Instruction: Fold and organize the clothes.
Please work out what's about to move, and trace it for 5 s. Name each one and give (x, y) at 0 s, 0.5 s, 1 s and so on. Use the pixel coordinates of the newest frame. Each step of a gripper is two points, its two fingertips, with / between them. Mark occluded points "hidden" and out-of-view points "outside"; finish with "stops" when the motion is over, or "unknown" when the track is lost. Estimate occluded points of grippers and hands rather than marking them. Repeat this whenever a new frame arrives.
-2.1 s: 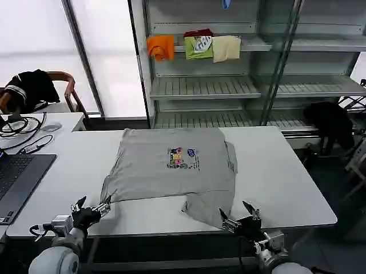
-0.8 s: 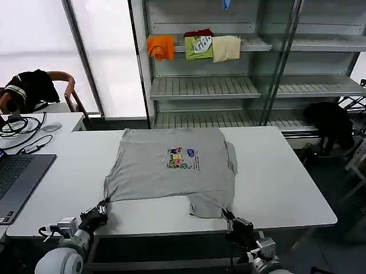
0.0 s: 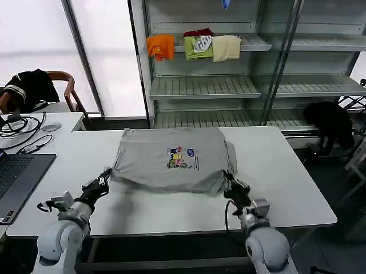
gray printed polo shirt: (174, 160) (174, 154) (174, 152) (175, 152) (175, 152) (175, 152) (175, 152) (175, 154) (175, 165) (174, 180) (172, 187)
robot's left gripper: (108, 169)/(108, 169) (112, 156)/(112, 156) (109, 155)/(120, 152) (105, 153)/(122, 150) (108, 162)/(125, 161) (107, 166)/(124, 166) (117, 170)/(117, 170) (116, 172)/(116, 172) (108, 179)/(108, 179) (101, 205)/(101, 205) (83, 215)/(99, 211)
robot's right gripper: (223, 161)/(223, 161) (215, 137)/(215, 137) (204, 131)/(217, 129) (204, 126)/(221, 124) (217, 149)/(234, 146) (231, 164)/(232, 164) (229, 166)/(229, 166) (230, 167)/(230, 167) (236, 179)/(236, 179) (237, 200)/(237, 200) (227, 213)/(247, 208)

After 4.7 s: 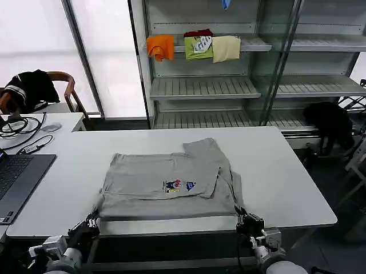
gray printed polo shirt: (173, 184) (171, 189) (171, 190) (171, 190) (171, 190) (171, 190) (171, 190) (170, 190) (169, 190) (167, 193) (166, 197)
robot's left gripper: (96, 209)/(96, 209) (79, 217)/(101, 212) (69, 202)/(93, 197) (93, 162)/(113, 160) (105, 147)/(122, 146) (104, 154)/(121, 154) (114, 158)/(114, 158) (116, 161)/(116, 161) (113, 154)/(113, 154) (112, 157)/(112, 157) (104, 170)/(104, 170)
robot's right gripper: (237, 205)/(237, 205) (225, 214)/(246, 209) (223, 192)/(244, 187) (212, 148)/(231, 145) (206, 138)/(222, 135) (205, 141)/(220, 139) (209, 146)/(209, 146) (207, 148)/(207, 148) (209, 142)/(209, 142) (220, 151)/(220, 151) (222, 170)/(222, 170)

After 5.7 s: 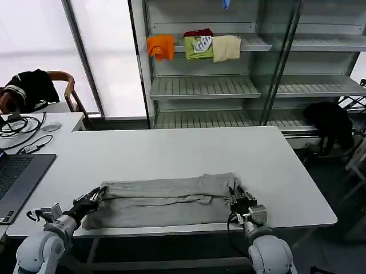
gray printed polo shirt: (165, 202) (166, 202) (167, 202) (164, 202) (139, 199) (95, 194) (113, 196) (128, 199) stops
robot's left gripper: (95, 186)/(112, 185) (87, 194)/(106, 192) (101, 197)/(101, 197) (105, 196)/(105, 196) (82, 188)/(82, 188) (34, 156)/(34, 156) (98, 162)/(99, 163) (133, 171)/(134, 171) (141, 174)/(161, 180) (106, 165)/(127, 168) (81, 187)/(101, 187)
robot's right gripper: (223, 187)/(242, 182) (239, 173)/(260, 171) (241, 159)/(263, 158) (241, 159)/(263, 158) (241, 158)/(263, 158) (241, 161)/(262, 161) (241, 164)/(262, 164) (242, 166)/(262, 165) (240, 166)/(261, 166) (239, 167)/(259, 166) (237, 167)/(257, 166)

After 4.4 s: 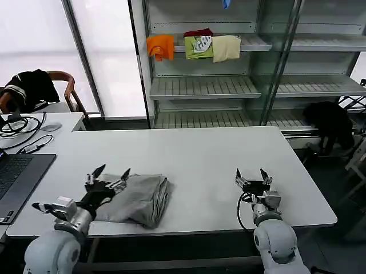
gray printed polo shirt: (129, 200) (129, 200) (130, 200) (125, 198) (91, 190) (58, 181) (75, 182) (126, 189) (134, 191) (141, 192) (144, 193)
robot's left gripper: (117, 163)/(139, 167) (82, 184)/(102, 184) (93, 193)/(93, 193) (100, 194)/(100, 194) (81, 180)/(81, 180) (16, 148)/(17, 148) (80, 173)/(81, 173) (145, 177)/(146, 178) (167, 175)/(186, 181) (144, 165)/(164, 169) (119, 165)/(139, 166)
robot's right gripper: (239, 167)/(259, 166) (237, 167)/(257, 166) (237, 166)/(257, 165) (238, 166)/(258, 165) (238, 166)/(258, 165) (236, 168)/(255, 167) (241, 175)/(260, 175) (240, 175)/(259, 174) (218, 175)/(236, 174) (176, 183)/(193, 181) (167, 195)/(167, 195)

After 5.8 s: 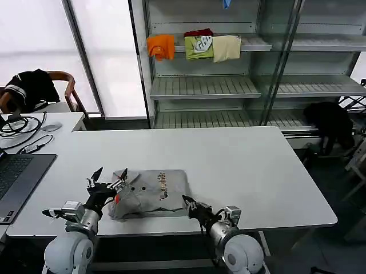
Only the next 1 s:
gray printed polo shirt: (150, 194) (158, 196) (160, 196)
robot's left gripper: (104, 166)/(125, 167) (106, 171)/(126, 172) (95, 169)/(116, 168)
robot's right gripper: (181, 194)/(181, 194) (186, 199)/(203, 197) (204, 183)/(223, 178)

